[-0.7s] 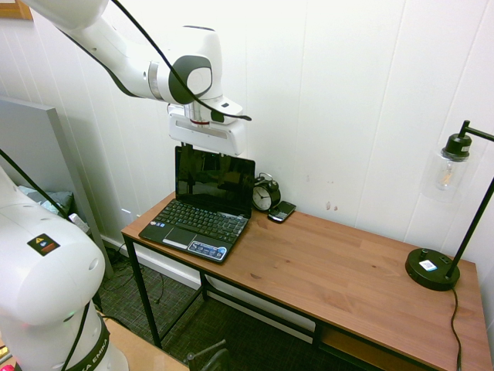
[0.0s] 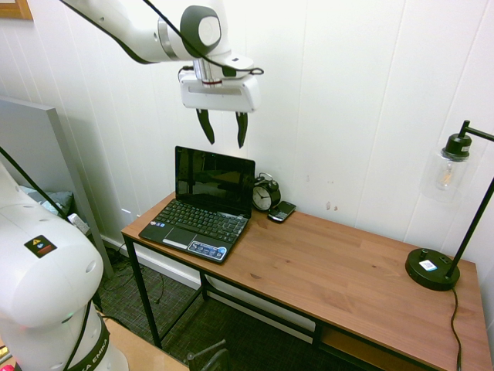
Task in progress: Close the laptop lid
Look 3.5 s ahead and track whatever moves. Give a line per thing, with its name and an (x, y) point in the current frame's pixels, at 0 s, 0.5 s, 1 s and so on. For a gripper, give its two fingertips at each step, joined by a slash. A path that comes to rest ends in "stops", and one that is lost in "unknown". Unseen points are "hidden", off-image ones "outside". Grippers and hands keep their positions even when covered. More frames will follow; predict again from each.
black laptop: (204, 206) (204, 206) (204, 206) (204, 206) (204, 206) (202, 206) (199, 211) (195, 223)
gripper: (241, 147)/(215, 143) (235, 113)/(210, 112) (228, 123)/(206, 120) (223, 138)/(206, 134) (215, 147)/(208, 145) (205, 161)/(205, 161) (196, 177)/(196, 177) (183, 203)/(183, 203)

